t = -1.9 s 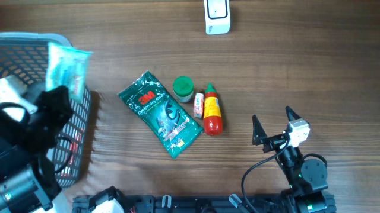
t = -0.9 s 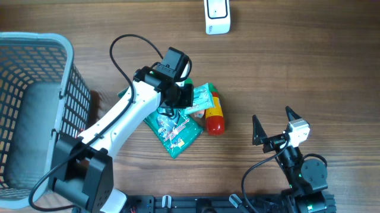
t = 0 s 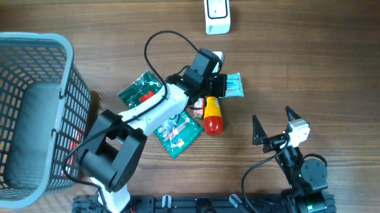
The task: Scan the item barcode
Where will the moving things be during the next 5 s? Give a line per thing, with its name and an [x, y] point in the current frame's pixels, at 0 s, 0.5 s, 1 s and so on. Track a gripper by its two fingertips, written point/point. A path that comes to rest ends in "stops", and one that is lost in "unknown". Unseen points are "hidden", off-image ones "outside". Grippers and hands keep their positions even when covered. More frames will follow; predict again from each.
teal wipes packet: [226, 86] [237, 95] stops
red stick sachet: [72, 154] [72, 154] [72, 154] [72, 154] [72, 154] [78, 149] [79, 148] [79, 148] [79, 148] [58, 135] [110, 116]
robot's left gripper: [226, 84]/[226, 84] [212, 88]/[237, 89] [170, 83]/[202, 84] [18, 100]/[41, 63] [42, 150]/[38, 119] [80, 168]/[68, 146] [64, 178]/[51, 154] [70, 169]/[63, 142] [66, 157]/[66, 157] [43, 141]/[43, 141] [61, 85]/[61, 85]

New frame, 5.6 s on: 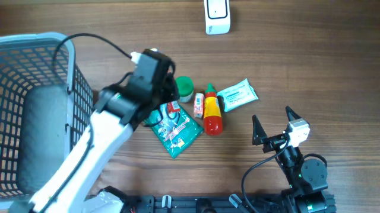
red stick sachet: [172, 93] [192, 107] [207, 115] [213, 113] [209, 114] [209, 114] [209, 114] hidden hidden [209, 114] [209, 114]
robot's left gripper: [167, 86]/[167, 86] [188, 105]/[188, 105] [205, 111]/[208, 110] [189, 122]/[214, 109] [149, 94]/[181, 79] [53, 94]/[81, 64] [45, 103]/[94, 90] stops
robot's right gripper: [254, 116]/[284, 107] [254, 116]/[284, 107] [254, 116]/[284, 107] [254, 116]/[284, 107] [254, 116]/[284, 107] [252, 117]/[249, 124] [246, 113]/[257, 119] [235, 92]/[256, 98] [207, 110]/[236, 99] [198, 124]/[218, 108] [200, 113]/[208, 104]

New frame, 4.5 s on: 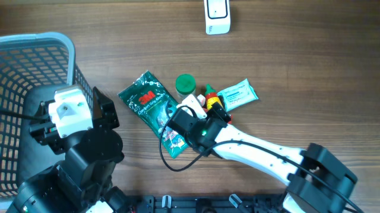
teal wipes packet: [237, 95] [237, 95] [237, 95] [237, 95] [237, 95] [237, 95] [237, 95] [237, 95] [238, 96] [241, 98] [244, 100]
red stick sachet: [209, 114] [209, 114] [210, 113] [211, 110] hidden [224, 99] [223, 102] [223, 104] [223, 104] [224, 109] [223, 110]
robot's right gripper: [198, 124]/[218, 108] [200, 113]/[208, 104] [197, 116]/[210, 103] [201, 109]/[213, 96] [202, 107]/[216, 94] [207, 103]/[220, 92] [197, 88]/[219, 82] [203, 89]/[221, 89] [210, 91]/[221, 89] [217, 96]/[217, 96] [226, 99]/[236, 99]

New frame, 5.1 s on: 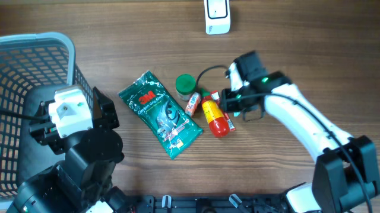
red stick sachet: [223, 111] [223, 111] [223, 112] [223, 112] [224, 110] [226, 106] [223, 103] [230, 63] [242, 47] [233, 31] [223, 15]
red sauce bottle with yellow label: [214, 114] [211, 124] [209, 128] [206, 128] stops
small pink and white pack: [193, 104] [185, 110] stops
robot's right gripper: [221, 105]/[230, 104] [196, 119]/[204, 118] [204, 108]/[215, 107] [213, 102]/[225, 100] [214, 107]/[217, 106] [233, 104]/[233, 105] [229, 105]/[229, 106] [240, 65]/[240, 65] [253, 41]/[253, 41] outside outside

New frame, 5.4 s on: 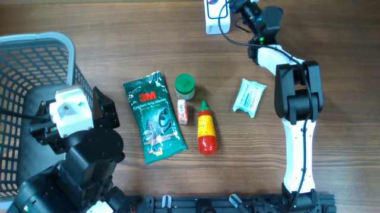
teal wipes packet: [249, 98] [249, 98] [249, 98] [249, 98] [249, 98] [249, 98] [249, 98] [249, 98] [236, 100] [211, 92] [205, 90]
red stick sachet: [214, 1] [278, 7] hidden hidden hidden hidden hidden hidden hidden hidden hidden
robot's right gripper: outside outside outside [320, 30]/[339, 56] [291, 49]/[313, 72] [276, 55]/[303, 76] [240, 75]/[269, 86] [232, 82]/[251, 89] [245, 96]/[246, 96] [220, 92]/[220, 93] [187, 87]/[187, 86]

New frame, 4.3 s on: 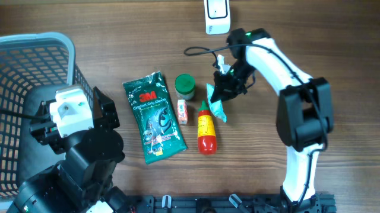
teal wipes packet: [216, 103] [203, 76] [208, 112] [215, 137] [240, 40] [284, 48] [328, 55] [364, 71] [376, 79] stops
robot's right gripper: [213, 101]/[214, 101] [203, 75]/[203, 75] [186, 103]/[185, 102] [214, 138]/[214, 138] [240, 51]/[241, 51] [232, 11]/[233, 11] [269, 31]/[270, 30] [376, 75]/outside [336, 1]/[362, 24] [292, 31]/[323, 46] [230, 84]/[258, 88]

